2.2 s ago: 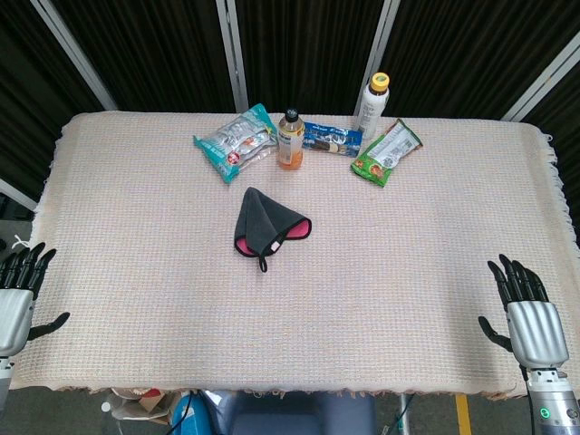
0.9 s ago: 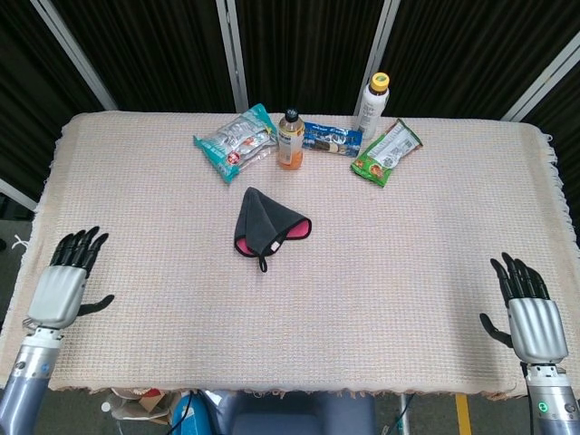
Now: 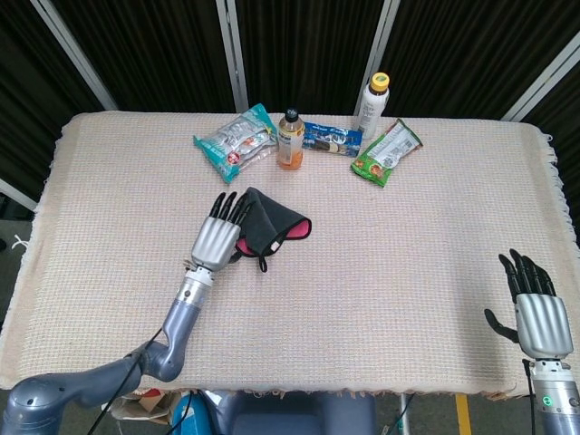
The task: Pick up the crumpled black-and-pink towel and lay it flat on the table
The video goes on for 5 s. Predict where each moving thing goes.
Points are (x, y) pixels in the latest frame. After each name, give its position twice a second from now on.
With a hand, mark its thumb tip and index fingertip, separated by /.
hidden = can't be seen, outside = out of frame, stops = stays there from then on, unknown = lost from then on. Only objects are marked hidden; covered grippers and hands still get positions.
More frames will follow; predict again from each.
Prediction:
black-and-pink towel: (266, 225) (266, 225) (267, 224) (267, 224) (269, 223) (272, 223) (321, 214) (341, 205) (340, 208) (351, 218) (356, 211)
left robot hand: (247, 249)/(251, 203) (276, 265)/(287, 215) (271, 256)/(277, 211) (268, 253)/(267, 234) (266, 238)/(264, 224) (287, 210)/(280, 199) (340, 174)/(331, 165) (360, 162)/(348, 155) (370, 171)/(359, 166) (388, 186)/(375, 178) (390, 176)/(376, 168)
right robot hand: (486, 310)/(499, 255) (488, 308)/(504, 253) (488, 310)/(503, 255) (487, 311)/(501, 256) (486, 312)/(500, 256) (487, 310)/(503, 254) (489, 300)/(506, 246) (479, 291)/(496, 239) (438, 274)/(448, 235) (417, 269)/(426, 234) (417, 266)/(426, 232)

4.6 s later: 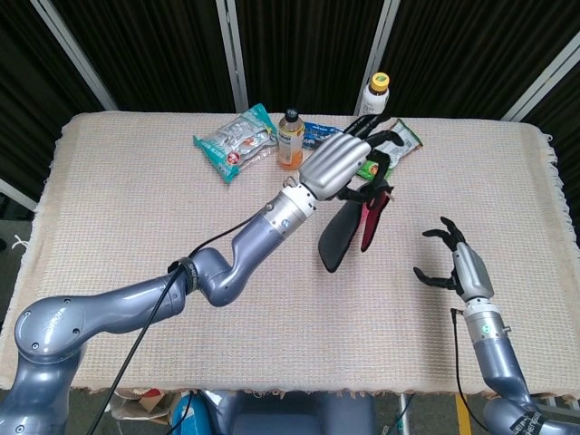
black-and-pink towel: (353, 220) (357, 209) (353, 205) (349, 204) (355, 203) (367, 207) (370, 208) (366, 207) (361, 205) (359, 202) (361, 199)
left robot hand: (391, 188)/(379, 180) (390, 172)/(376, 165) (377, 176)/(364, 170) (370, 179)/(360, 173) (385, 177)/(375, 170) (403, 179)/(393, 172) (408, 180)/(398, 173) (404, 178)/(393, 171) (400, 175)/(388, 168) (392, 173)/(381, 166) (379, 169)/(368, 163)
right robot hand: (414, 268)/(423, 234) (417, 266)/(427, 232) (414, 267)/(424, 234) (404, 266)/(413, 236) (390, 259)/(401, 229) (381, 252)/(397, 221) (383, 246)/(397, 225) (391, 241)/(400, 233) (399, 237)/(406, 237) (406, 234)/(413, 239) (415, 230)/(421, 237)

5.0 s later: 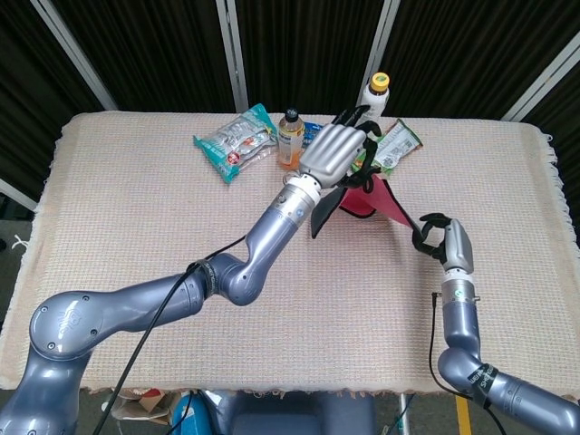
black-and-pink towel: (361, 199) (356, 198) (351, 201) (336, 188) (325, 182) (327, 191) (337, 217) (314, 247) (305, 256) (298, 265) (288, 276)
left robot hand: (379, 169)/(368, 163) (358, 168)/(347, 162) (337, 168)/(325, 165) (311, 151)/(301, 152) (294, 144)/(284, 146) (288, 164)/(278, 165) (274, 214)/(268, 210) (253, 263)/(247, 259) (242, 285)/(236, 282) (237, 308)/(229, 306) (232, 348)/(240, 323)
right robot hand: (415, 230)/(421, 237) (430, 222)/(437, 225) (429, 198)/(436, 200) (412, 189)/(419, 191) (401, 185)/(408, 187) (397, 204)/(404, 205) (400, 248)/(406, 248) (392, 282)/(398, 291) (388, 301)/(393, 314) (392, 310)/(397, 322) (401, 312)/(407, 324)

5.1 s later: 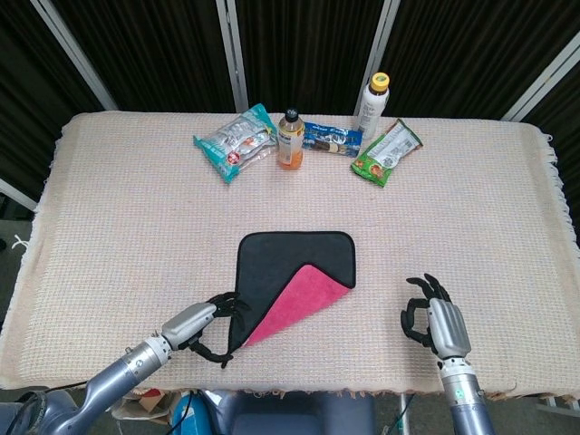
left robot hand: (231, 357)/(243, 326) (223, 346)/(239, 297) (166, 296)/(167, 244) (134, 282)/(127, 227) (123, 277)/(110, 219) (125, 278)/(112, 217) (126, 279)/(112, 218) (127, 279)/(113, 218) (128, 281)/(114, 218) stops
right robot hand: (403, 312)/(410, 324) (409, 306)/(415, 319) (387, 282)/(393, 291) (345, 274)/(344, 268) (335, 277)/(315, 239) (334, 283)/(306, 230) (318, 282)/(301, 249) (307, 276)/(298, 259) (306, 275)/(299, 265) stops

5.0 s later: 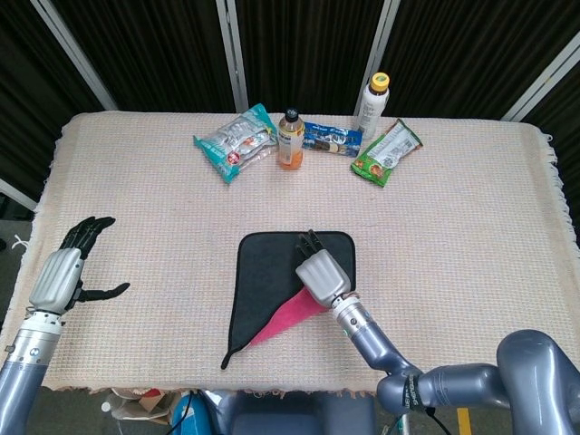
black-and-pink towel: (287, 282) (287, 283) (291, 277) (294, 276) (296, 278) (298, 282) (301, 287) stops
left robot hand: (130, 284)/(115, 219) (128, 284)/(113, 219) (131, 288)/(118, 222) (136, 291)/(124, 226) (138, 293)/(127, 228) (138, 294)/(127, 228) (138, 294)/(127, 228) (137, 293)/(126, 227) (137, 293)/(125, 227) (136, 293)/(125, 228) (143, 294)/(135, 231)
right robot hand: (304, 276)/(300, 268) (304, 277)/(300, 269) (322, 279)/(318, 270) (332, 294)/(327, 285) (336, 313)/(330, 303) (339, 328)/(333, 317) (344, 339)/(336, 328) (343, 343)/(330, 329) (349, 342)/(326, 315) (384, 324)/(362, 275) (422, 313)/(418, 253)

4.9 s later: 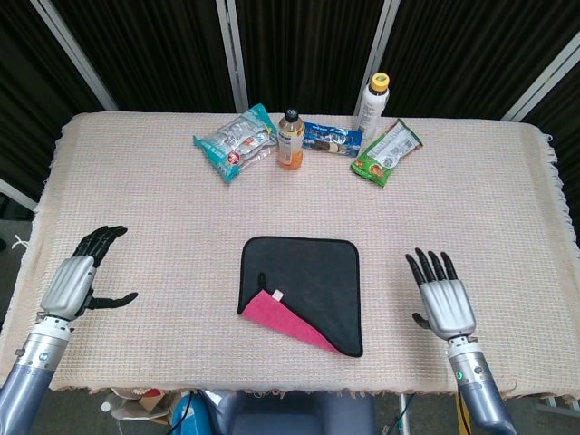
left robot hand: (138, 294)/(127, 229) (165, 296)/(165, 237) (233, 289)/(241, 255) (266, 302)/(275, 272) (266, 314)/(275, 288) (254, 316)/(263, 290) (252, 317)/(261, 291) (252, 318)/(262, 293) (254, 320)/(266, 296) (252, 327)/(263, 302) (247, 333)/(258, 311)
right robot hand: (414, 314)/(406, 255) (452, 307)/(465, 247) (461, 295)/(480, 236) (467, 295)/(488, 235) (466, 295)/(488, 235) (464, 295)/(486, 235) (462, 296)/(483, 235) (460, 297)/(482, 236) (460, 297)/(482, 237) stops

